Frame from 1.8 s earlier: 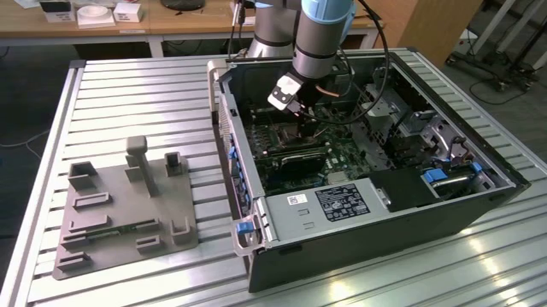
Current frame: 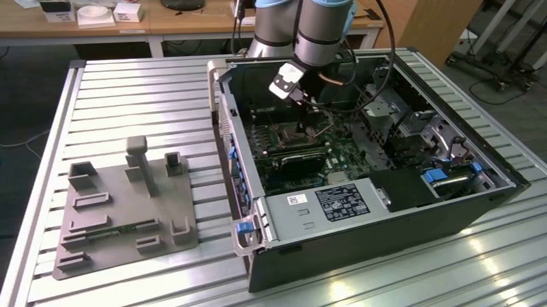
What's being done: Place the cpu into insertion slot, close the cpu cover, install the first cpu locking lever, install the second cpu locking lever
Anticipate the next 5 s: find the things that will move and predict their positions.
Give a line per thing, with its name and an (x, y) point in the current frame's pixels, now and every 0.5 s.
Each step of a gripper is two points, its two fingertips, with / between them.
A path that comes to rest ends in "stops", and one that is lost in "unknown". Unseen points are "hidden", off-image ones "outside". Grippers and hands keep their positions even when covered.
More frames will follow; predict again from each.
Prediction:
gripper: (302, 134)/(295, 118) (300, 131)/(297, 122) (299, 128)/(298, 124) (299, 126)/(298, 126) (299, 125)/(299, 125) (299, 125)/(299, 125) (299, 124)/(299, 124) (300, 120)/(300, 120) (301, 119)/(301, 119) (306, 119)/(306, 119) (310, 119)/(310, 119)

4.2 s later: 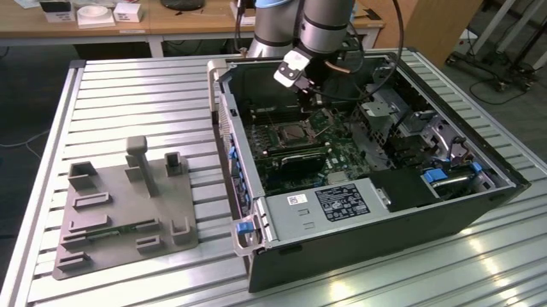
gripper: (303, 119)/(303, 119) (309, 119)/(309, 119) (310, 118)/(310, 118) (310, 117)/(310, 117) (310, 117)/(310, 117) (312, 117)/(312, 117) (314, 117)/(314, 116) stops

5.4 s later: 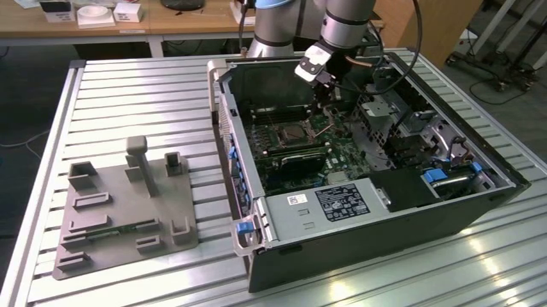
gripper: (318, 115)/(318, 114) (320, 114)/(320, 114) (322, 113)/(322, 113) (324, 113)/(324, 112) (326, 111)/(326, 111) (327, 110)/(327, 110) (330, 109)/(330, 109) (333, 109)/(333, 109) (337, 109)/(336, 109) stops

